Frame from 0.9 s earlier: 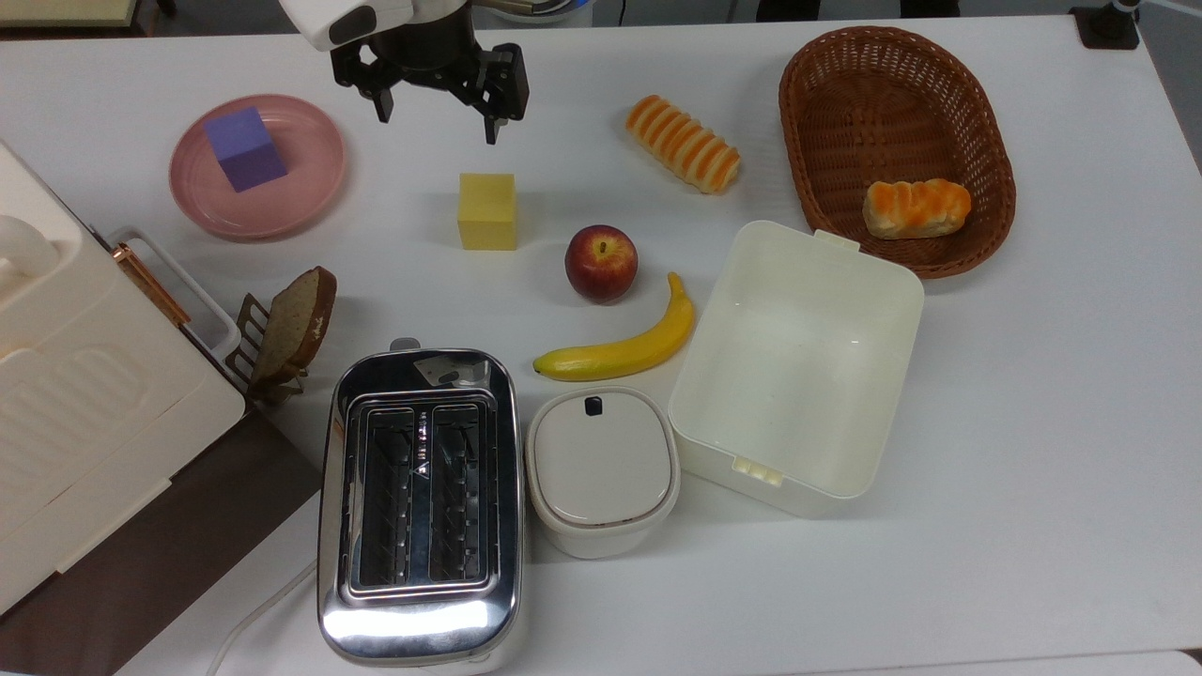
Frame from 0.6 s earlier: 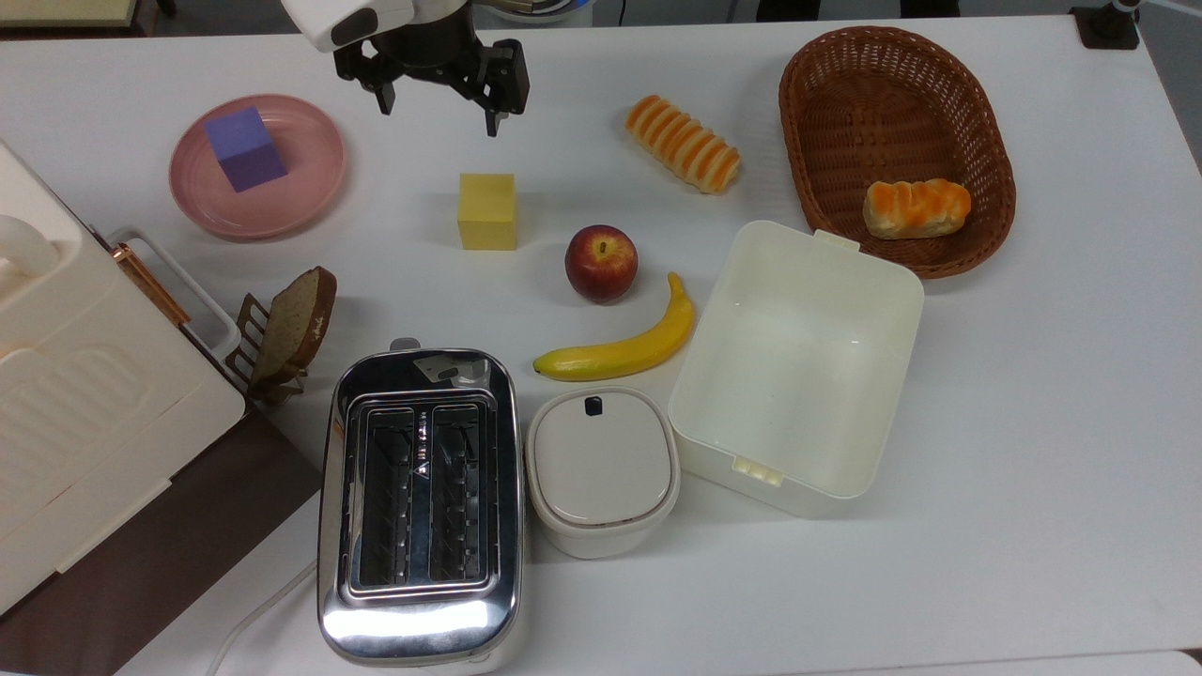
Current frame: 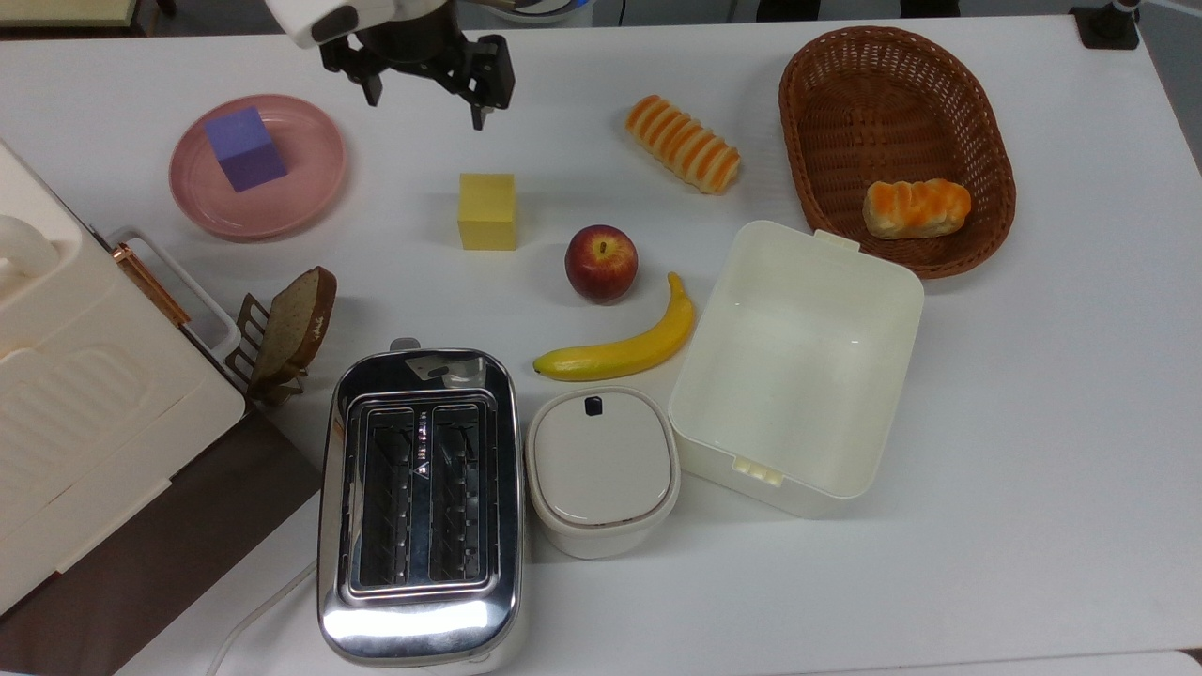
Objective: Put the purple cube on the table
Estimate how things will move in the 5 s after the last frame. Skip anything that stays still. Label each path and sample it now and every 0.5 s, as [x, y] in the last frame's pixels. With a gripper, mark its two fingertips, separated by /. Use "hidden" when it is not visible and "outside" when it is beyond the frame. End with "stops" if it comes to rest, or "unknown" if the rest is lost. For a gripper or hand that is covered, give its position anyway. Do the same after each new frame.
purple cube: [246, 148] [246, 148] [246, 148] [246, 148] [246, 148] [261, 144] [342, 133] [487, 165] [543, 168] [545, 207] [545, 210]
gripper: [379, 98]/[476, 119] [273, 90]/[365, 112] [224, 151]/[309, 148] [186, 140]/[264, 121] [214, 154]/[286, 130] [233, 150]/[279, 133] [315, 139]/[364, 127] [466, 171]/[514, 163] [535, 171]/[585, 164] [513, 164]/[597, 156] [446, 51]/[546, 62]

